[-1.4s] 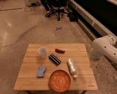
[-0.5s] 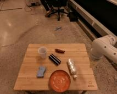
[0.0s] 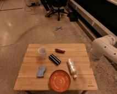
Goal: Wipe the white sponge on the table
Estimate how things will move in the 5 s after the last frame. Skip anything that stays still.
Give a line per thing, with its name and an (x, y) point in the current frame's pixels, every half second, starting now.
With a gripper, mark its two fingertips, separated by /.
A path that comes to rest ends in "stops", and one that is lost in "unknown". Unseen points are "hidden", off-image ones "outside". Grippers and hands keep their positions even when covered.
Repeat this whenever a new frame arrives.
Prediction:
robot's right gripper: (90, 67)/(87, 56) (90, 67)/(87, 56) (90, 67)/(87, 56) (90, 67)/(87, 56) (86, 66)/(83, 55) (74, 64)/(68, 54) (64, 64)/(57, 56) (57, 67)/(48, 61) (53, 69)/(43, 63) (53, 69)/(43, 63) (51, 68)/(42, 63)

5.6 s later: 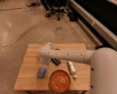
blue-grey sponge: (41, 72) (41, 72) (41, 72) (41, 72) (41, 71) (42, 71) (46, 70) (47, 72) (43, 74) (38, 74) (35, 71)
robot's right gripper: (49, 68)/(39, 65) (45, 69)/(35, 67) (44, 70)/(34, 68) (46, 70)/(36, 68) (43, 71)/(37, 70) (41, 68)/(41, 68) (45, 67)/(45, 66) (47, 69)/(46, 69) (42, 73)/(41, 73) (38, 73)/(37, 73) (33, 70)/(32, 70)

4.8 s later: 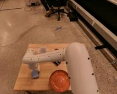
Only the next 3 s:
blue-grey sponge: (35, 73) (34, 69) (38, 66) (43, 70) (44, 74) (37, 76) (36, 74)
robot's right gripper: (35, 71)/(34, 71) (32, 68)/(31, 68) (36, 64)/(35, 64) (44, 68)/(44, 68) (45, 73)/(39, 72) (43, 74)/(30, 73) (40, 71)/(27, 70)

